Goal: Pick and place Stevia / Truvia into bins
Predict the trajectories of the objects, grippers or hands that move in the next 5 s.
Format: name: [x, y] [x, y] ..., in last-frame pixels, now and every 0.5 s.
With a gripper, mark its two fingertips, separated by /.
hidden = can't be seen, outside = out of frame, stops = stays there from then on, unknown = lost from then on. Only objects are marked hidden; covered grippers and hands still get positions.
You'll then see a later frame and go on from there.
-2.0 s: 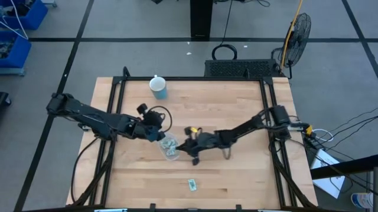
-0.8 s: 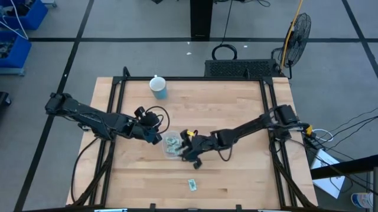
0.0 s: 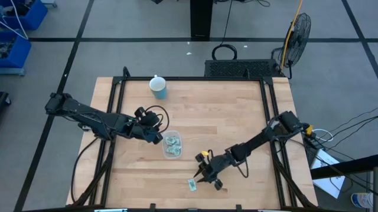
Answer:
teal sweetener packet: [192, 185] [193, 184] [192, 183] [171, 140] stops
robot's left gripper: [159, 119]/[162, 123] [161, 119]/[164, 124] [163, 119]/[166, 124] [160, 113]/[163, 118] [157, 111]/[159, 115] [157, 111]/[159, 115] [141, 109]/[143, 114] [130, 105]/[131, 110] [144, 118]/[144, 122] [148, 121]/[149, 126] [149, 122]/[149, 127]
robot's right gripper: [196, 182]/[194, 178] [191, 183]/[189, 179] [190, 180]/[189, 180] [172, 139]/[172, 139] [174, 134]/[174, 134] [175, 139]/[175, 138] [180, 136]/[179, 132] [218, 129]/[218, 125] [230, 128]/[231, 124] stops

